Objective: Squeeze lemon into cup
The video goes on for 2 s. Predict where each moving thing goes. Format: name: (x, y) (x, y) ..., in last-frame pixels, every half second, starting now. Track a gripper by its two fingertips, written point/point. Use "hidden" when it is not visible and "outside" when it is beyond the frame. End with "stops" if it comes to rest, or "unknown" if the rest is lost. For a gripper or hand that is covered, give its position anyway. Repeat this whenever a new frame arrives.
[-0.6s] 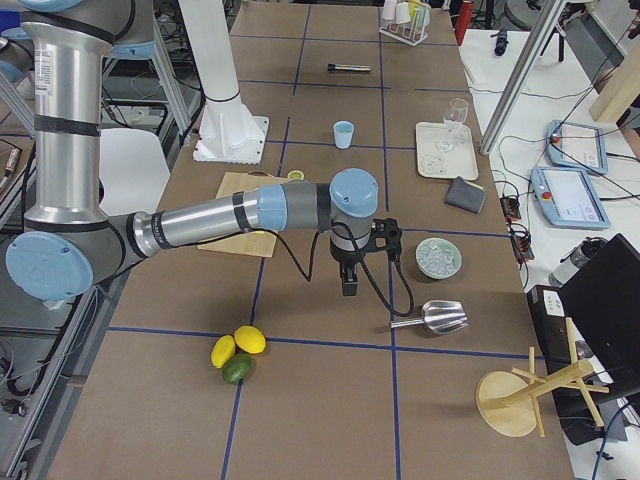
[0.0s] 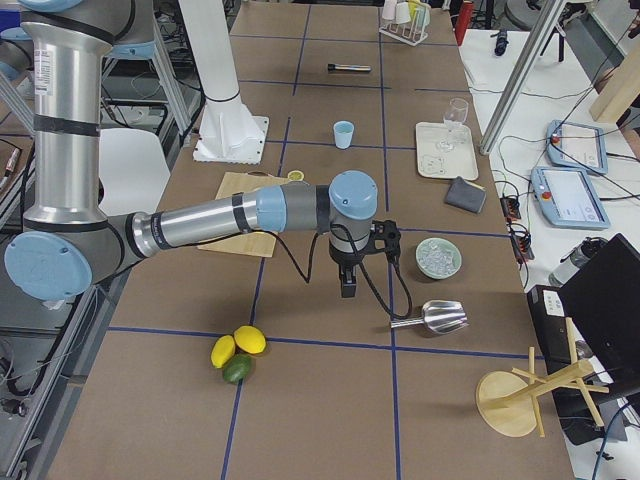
robot's right gripper: (343, 258)/(346, 292) (340, 270)/(342, 304) (339, 285)/(339, 320) stops

